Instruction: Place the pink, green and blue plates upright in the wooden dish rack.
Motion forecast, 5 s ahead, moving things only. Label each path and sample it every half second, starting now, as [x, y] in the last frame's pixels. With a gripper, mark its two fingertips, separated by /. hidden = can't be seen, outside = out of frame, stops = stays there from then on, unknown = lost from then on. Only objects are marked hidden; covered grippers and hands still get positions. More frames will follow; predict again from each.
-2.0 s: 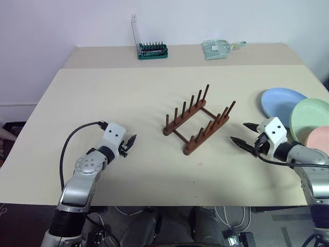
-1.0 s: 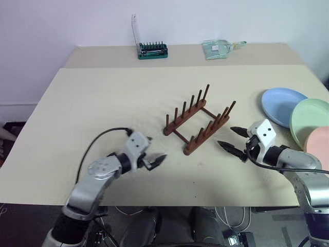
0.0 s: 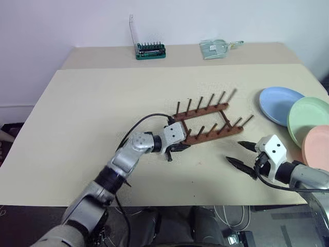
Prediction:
wooden dish rack: [210, 120] [218, 121] [216, 116] [217, 110] [220, 108] [220, 108] [220, 108] [220, 108] [217, 106] stops
pink plate: [325, 153] [325, 153] [325, 153] [325, 153] [325, 152] [324, 146] [327, 138] [271, 42] [256, 65] [256, 83] [253, 85]
green plate: [314, 126] [314, 126] [313, 125] [314, 126] [316, 127] [316, 127] [318, 131] [318, 132] [315, 129] stops
left gripper: [183, 127]/[191, 146] [187, 126]/[192, 146] [180, 125]/[188, 142] [178, 120]/[191, 137] [194, 136]/[199, 143] [202, 140]/[205, 148] [206, 142]/[209, 150] [195, 135]/[199, 143] [191, 133]/[195, 141] [190, 133]/[194, 140] [193, 134]/[198, 141]
right gripper: [237, 142]/[225, 157] [242, 146]/[228, 161] [244, 139]/[234, 150] [248, 130]/[237, 141] [277, 126]/[263, 138] [302, 145]/[295, 155] [320, 147]/[316, 154] [271, 56]/[268, 58] [267, 67]/[263, 68] [269, 60]/[264, 61] [287, 100]/[272, 107]

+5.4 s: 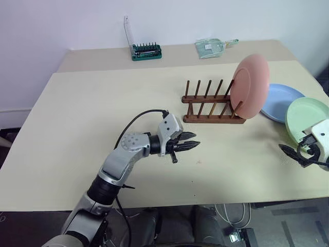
green plate: [313, 126] [317, 123] [287, 35] [253, 41] [233, 66] [228, 83] [220, 85] [221, 85] [220, 85] [220, 85] [223, 85]
blue plate: [283, 103] [284, 103] [287, 105] [287, 105] [286, 105] [288, 105] [281, 103] [285, 101] [289, 39] [238, 28] [199, 62]
left gripper: [196, 135]/[200, 143] [196, 137]/[200, 145] [197, 137]/[201, 145] [195, 138]/[199, 146] [193, 139]/[197, 147] [193, 138]/[197, 146] [196, 136]/[200, 144] [195, 135]/[199, 143] [192, 133]/[197, 141] [181, 130]/[186, 137] [176, 129]/[181, 136]
right gripper: [302, 132]/[279, 145] [303, 131]/[296, 139] [286, 36]/[282, 39] [256, 38]/[252, 40] [249, 55]/[242, 57] [308, 37]/[288, 46] [287, 95]/[273, 108] [270, 113]/[265, 120] [282, 39]/[278, 42] [240, 20]/[236, 22] [204, 51]/[199, 52]

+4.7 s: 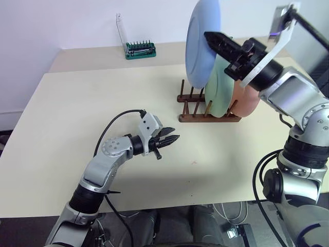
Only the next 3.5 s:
pink plate: [245, 84] [245, 84] [251, 85] [254, 86] [257, 87] [256, 89] [251, 88] [242, 86]
green plate: [220, 85] [225, 85] [227, 88] [226, 88] [222, 86] [218, 86] stops
blue plate: [203, 41] [196, 75] [193, 82] [192, 85] [193, 85] [193, 85] stops
left gripper: [175, 129]/[180, 136] [176, 129]/[181, 136] [180, 131]/[184, 138] [184, 133]/[188, 140] [185, 133]/[189, 141] [186, 136]/[191, 144] [181, 136]/[185, 143] [170, 134]/[175, 140]
right gripper: [208, 32]/[204, 34] [200, 63]/[196, 64] [229, 84]/[226, 86] [255, 103]/[252, 106] [251, 86]/[248, 90] [300, 69]/[298, 72] [277, 94]/[274, 97] [283, 104]/[280, 107]

